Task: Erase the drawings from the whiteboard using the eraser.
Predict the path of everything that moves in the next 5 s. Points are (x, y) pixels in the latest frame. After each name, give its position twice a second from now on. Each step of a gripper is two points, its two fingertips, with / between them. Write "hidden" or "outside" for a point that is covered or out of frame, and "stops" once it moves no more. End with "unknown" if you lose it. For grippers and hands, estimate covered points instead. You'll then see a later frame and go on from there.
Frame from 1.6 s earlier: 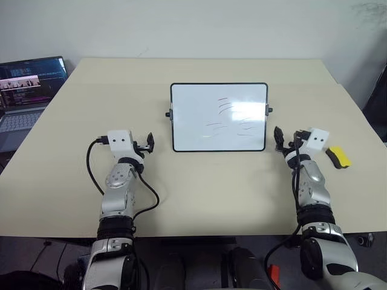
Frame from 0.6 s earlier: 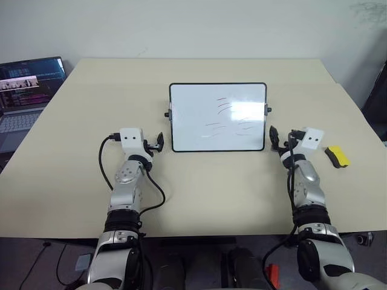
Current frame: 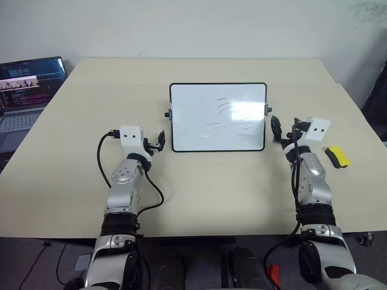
left gripper: (163, 130)/(140, 130) (165, 129)/(141, 128) (166, 127)/(142, 125) (173, 129)/(150, 124) (203, 141)/(184, 128) (233, 159)/(219, 141) (260, 168)/(248, 146) (265, 173)/(254, 150) (261, 173)/(250, 151) stops
right gripper: (273, 115)/(295, 118) (273, 117)/(295, 119) (273, 118)/(295, 121) (274, 117)/(297, 119) (276, 120)/(299, 119) (290, 125)/(315, 124) (324, 138)/(350, 138) (330, 145)/(353, 145) (330, 146)/(350, 145) (335, 146)/(352, 143) (335, 150)/(348, 147)

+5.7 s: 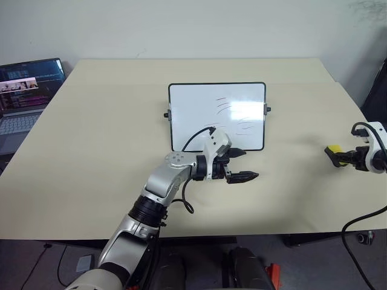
yellow and black eraser: (336, 156) (335, 138) (292, 101) (244, 87) (216, 94) (217, 95) (218, 96) (219, 109) (220, 111) hidden hidden
left gripper: (259, 175)/(247, 153) (243, 165)/(230, 145) (213, 153)/(198, 134) (198, 148)/(182, 130) (197, 149)/(180, 130) (195, 145)/(178, 127) (193, 142)/(175, 123) stops
right gripper: (334, 156)/(342, 152) (334, 138)/(342, 134) (291, 104)/(299, 95) (243, 92)/(249, 82) (216, 99)/(218, 90) (217, 100)/(219, 91) (218, 101)/(219, 91) (218, 113)/(220, 104) (220, 116)/(220, 106) (217, 107)/(218, 98) (213, 105)/(213, 95)

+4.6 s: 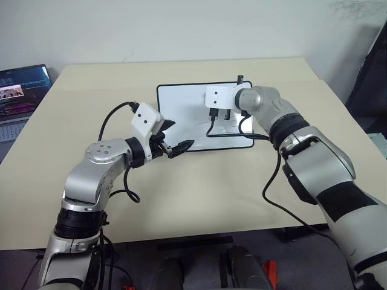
yellow and black eraser: hidden hidden hidden hidden hidden hidden hidden hidden hidden (206, 110) (221, 102)
left gripper: (195, 141)/(176, 123) (194, 141)/(175, 123) (194, 142)/(175, 124) (193, 143)/(175, 125) (193, 143)/(174, 125) (190, 145)/(171, 127) (190, 145)/(171, 127) (190, 145)/(171, 128) (189, 146)/(170, 128) (188, 145)/(168, 127) (175, 144)/(156, 124)
right gripper: (216, 105)/(217, 95) (212, 105)/(212, 95) (211, 112)/(211, 103) (209, 118)/(209, 108) (201, 105)/(201, 96) (198, 103)/(199, 94) (203, 114)/(203, 105) (205, 114)/(205, 104) (205, 108)/(206, 98) (206, 115)/(207, 105) (221, 106)/(223, 97)

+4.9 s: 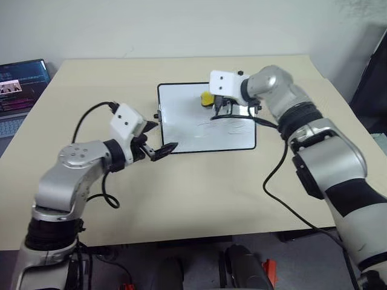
yellow and black eraser: (212, 100) (259, 110) (272, 97) (267, 97) (264, 91) (259, 91) (259, 87) (257, 86) (227, 92) (202, 98) (198, 109)
left gripper: (178, 143)/(159, 124) (161, 146)/(145, 123) (161, 145)/(145, 121) (164, 146)/(149, 122) (165, 145)/(149, 121) (164, 141)/(148, 117) (164, 139)/(147, 114) (164, 137)/(147, 112) (162, 136)/(145, 111) (160, 144)/(143, 121) (160, 152)/(144, 129)
right gripper: (212, 105)/(213, 95) (258, 114)/(261, 105) (270, 101)/(273, 91) (265, 102)/(268, 91) (262, 96)/(265, 85) (258, 95)/(261, 84) (257, 92)/(261, 81) (255, 91)/(260, 79) (224, 97)/(228, 86) (200, 103)/(203, 93) (198, 113)/(199, 104)

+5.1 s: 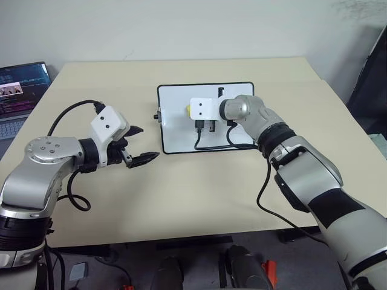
yellow and black eraser: (198, 111) (206, 141) (207, 126) (207, 120) (208, 136) (202, 132) (193, 123) (194, 129) (195, 134) (237, 113) (264, 102)
left gripper: (160, 153)/(144, 130) (161, 153)/(145, 130) (160, 152)/(144, 129) (161, 152)/(144, 129) (162, 152)/(146, 129) (162, 152)/(146, 129) (161, 152)/(145, 129) (161, 152)/(144, 129) (160, 153)/(144, 130) (164, 143)/(149, 118) (161, 137)/(146, 111)
right gripper: (198, 116)/(198, 106) (207, 146)/(206, 137) (207, 131)/(207, 121) (207, 125)/(207, 115) (209, 140)/(208, 131) (203, 137)/(201, 128) (194, 128)/(193, 118) (195, 133)/(194, 124) (197, 138)/(195, 129) (238, 117)/(238, 108) (264, 107)/(266, 96)

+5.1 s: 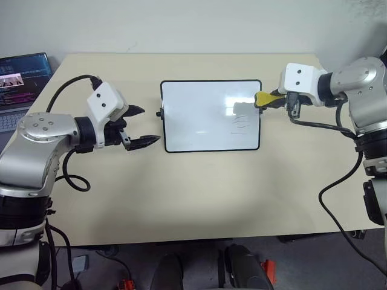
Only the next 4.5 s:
yellow and black eraser: (268, 100) (272, 95) (276, 89) (273, 89) (261, 86) (237, 109) (233, 95) (232, 98) (234, 98) (236, 98)
left gripper: (160, 137)/(145, 111) (163, 135)/(148, 108) (166, 134)/(151, 107) (167, 134)/(152, 108) (167, 134)/(154, 107) (181, 146)/(169, 120) (187, 156)/(177, 130) (186, 157)/(175, 132) (184, 158)/(173, 133) (181, 159)/(171, 135)
right gripper: (267, 105)/(270, 94) (270, 99)/(274, 88) (273, 94)/(277, 82) (270, 93)/(275, 82) (258, 91)/(262, 79) (236, 114)/(239, 103) (232, 100)/(235, 91) (231, 102)/(233, 93) (233, 103)/(235, 93) (235, 103)/(236, 94)

